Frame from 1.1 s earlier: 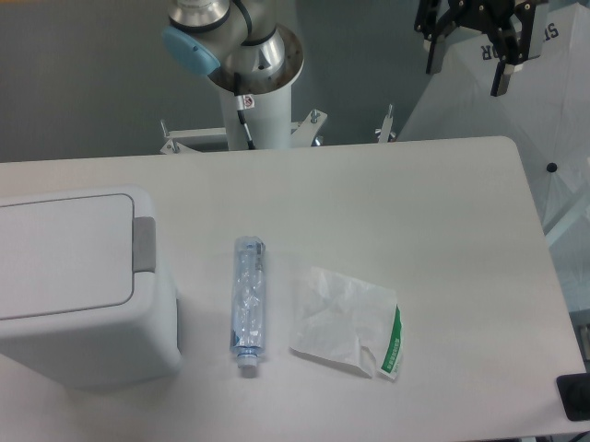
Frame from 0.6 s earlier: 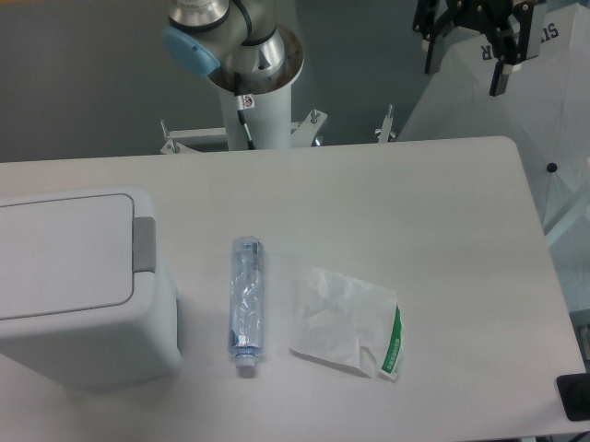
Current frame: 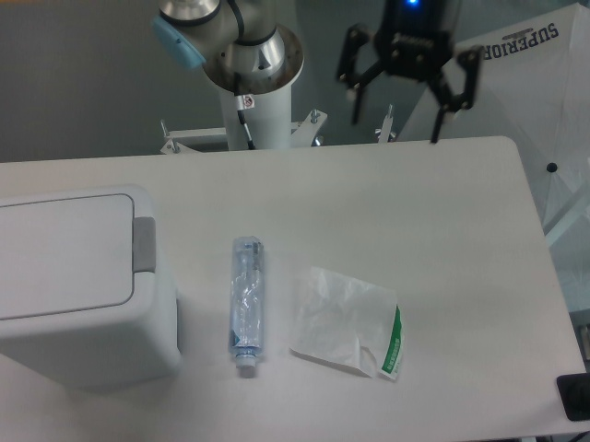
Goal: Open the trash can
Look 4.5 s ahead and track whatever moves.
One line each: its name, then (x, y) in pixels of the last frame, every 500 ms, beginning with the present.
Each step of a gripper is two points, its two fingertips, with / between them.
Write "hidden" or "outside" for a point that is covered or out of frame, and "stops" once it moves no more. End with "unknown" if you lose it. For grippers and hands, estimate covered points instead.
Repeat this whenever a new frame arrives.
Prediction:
gripper: (433, 140)/(360, 123) (337, 191)/(265, 177) (277, 226)/(205, 214) (244, 246)/(172, 233) (232, 256)/(161, 243) (227, 258)/(157, 244) (224, 260)/(155, 246) stops

